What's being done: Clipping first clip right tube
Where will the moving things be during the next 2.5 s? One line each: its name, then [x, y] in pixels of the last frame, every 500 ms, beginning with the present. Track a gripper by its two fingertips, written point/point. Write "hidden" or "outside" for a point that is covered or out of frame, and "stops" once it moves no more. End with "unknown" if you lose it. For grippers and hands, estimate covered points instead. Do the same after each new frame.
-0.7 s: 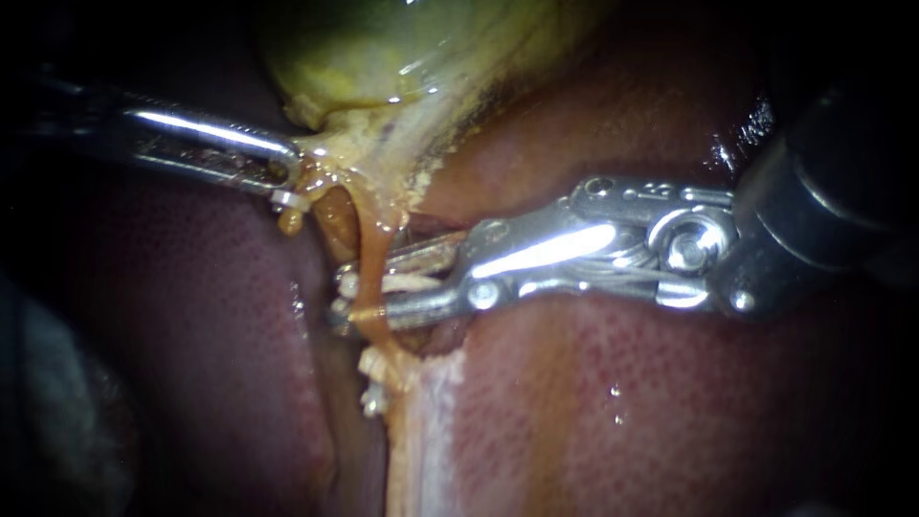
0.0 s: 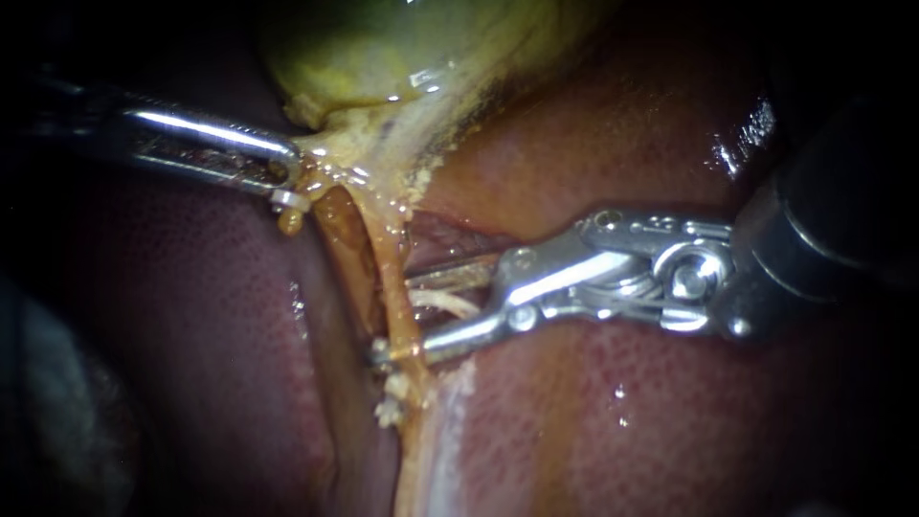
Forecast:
white surgical clip: [427, 314] [478, 303] [432, 328] [394, 354] [377, 370] [373, 372]
thin orange tissue tube: [398, 300] [396, 294] [396, 294] [391, 294] [382, 294] [379, 294]
right gripper: [385, 286]/[375, 358] [434, 276]/[428, 346] [389, 302]/[379, 369] [349, 327]/[341, 395] [325, 343]/[324, 415] [319, 345]/[320, 418]

